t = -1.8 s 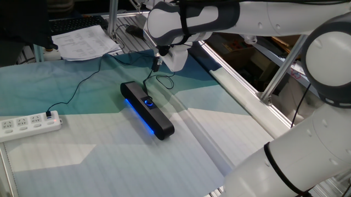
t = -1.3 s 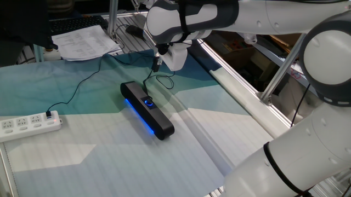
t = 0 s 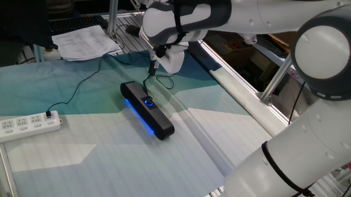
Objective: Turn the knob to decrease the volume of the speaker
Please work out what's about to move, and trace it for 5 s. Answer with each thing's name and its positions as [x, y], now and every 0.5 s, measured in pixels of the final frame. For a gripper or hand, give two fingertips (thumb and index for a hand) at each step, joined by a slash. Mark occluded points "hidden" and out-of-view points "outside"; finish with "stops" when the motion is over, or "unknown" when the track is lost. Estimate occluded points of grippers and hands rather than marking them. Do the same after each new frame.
robot gripper: [150, 74]/[152, 76] [148, 79]/[151, 81] [147, 85]/[149, 87] [146, 92]/[148, 94] [147, 98]/[149, 99] [148, 100]/[150, 102] [148, 101]/[150, 103] [148, 102]/[150, 103] [148, 101]/[151, 104] [144, 97]/[155, 108] [143, 95]/[156, 110]
human hand on the right: outside outside outside outside outside outside outside outside outside [71, 90]/[77, 84] [98, 91]/[106, 82]

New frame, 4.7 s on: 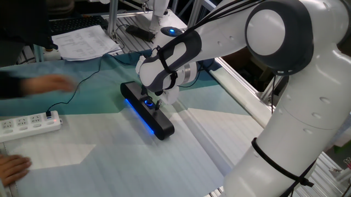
human hand on the right: [71, 90]/[77, 84] [115, 92]/[125, 81] [124, 93]/[133, 81] [123, 94]/[131, 81] [124, 97]/[129, 84] [112, 101]/[116, 88] [49, 108]/[58, 97] [11, 112]/[23, 102] outside outside outside

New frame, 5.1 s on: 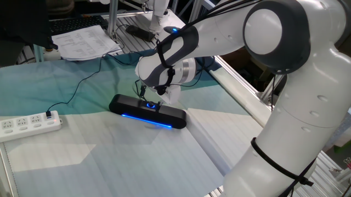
robot gripper: [141, 97]/[157, 111] [141, 97]/[157, 111] [143, 99]/[155, 109] [145, 101]/[152, 108] [146, 102]/[151, 107] [146, 102]/[151, 107] [146, 102]/[151, 107] [146, 102]/[153, 106] stops

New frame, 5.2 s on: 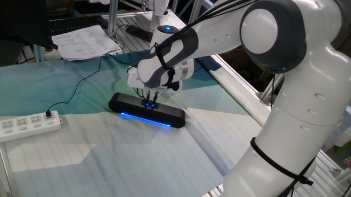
robot gripper: [146, 103]/[154, 103] [147, 103]/[154, 103] [147, 104]/[153, 102] [148, 105]/[153, 102] [148, 105]/[153, 102] [149, 105]/[153, 102] [149, 105]/[153, 102] [149, 105]/[153, 102] [144, 106]/[156, 102] [140, 107]/[160, 100] [140, 106]/[160, 99]

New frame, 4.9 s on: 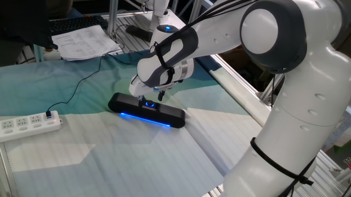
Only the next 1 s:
robot gripper: [140, 107]/[160, 100] [139, 102]/[160, 96] [138, 94]/[160, 89]
human hand on the right: outside [63, 11]/[68, 8] [74, 18]/[82, 15]

